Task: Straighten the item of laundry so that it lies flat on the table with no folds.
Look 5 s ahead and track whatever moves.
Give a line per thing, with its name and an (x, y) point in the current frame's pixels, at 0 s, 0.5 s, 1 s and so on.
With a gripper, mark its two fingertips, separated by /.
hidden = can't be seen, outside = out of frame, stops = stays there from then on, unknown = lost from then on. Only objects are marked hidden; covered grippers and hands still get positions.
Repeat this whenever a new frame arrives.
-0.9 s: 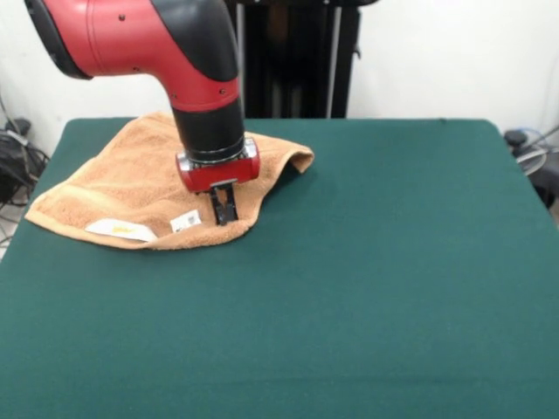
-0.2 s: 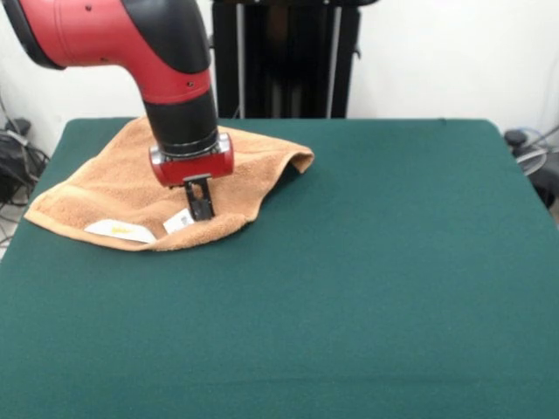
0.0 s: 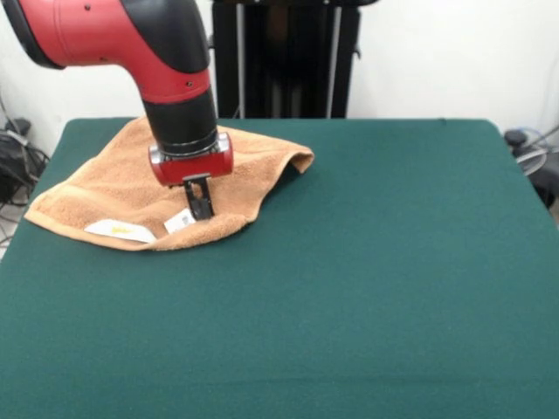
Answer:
orange towel: (166, 183) (166, 183) (166, 183) (178, 186) (200, 192) (211, 199) (216, 203) stops
gripper: (206, 218)/(206, 218) (207, 219)/(207, 219) (207, 221)/(207, 221) (229, 226)/(229, 226) (276, 237)/(276, 237) (313, 256)/(313, 256) (328, 269)/(328, 269) (325, 268)/(325, 268) (323, 260)/(323, 260) (350, 278)/(350, 278) (354, 319)/(354, 319)

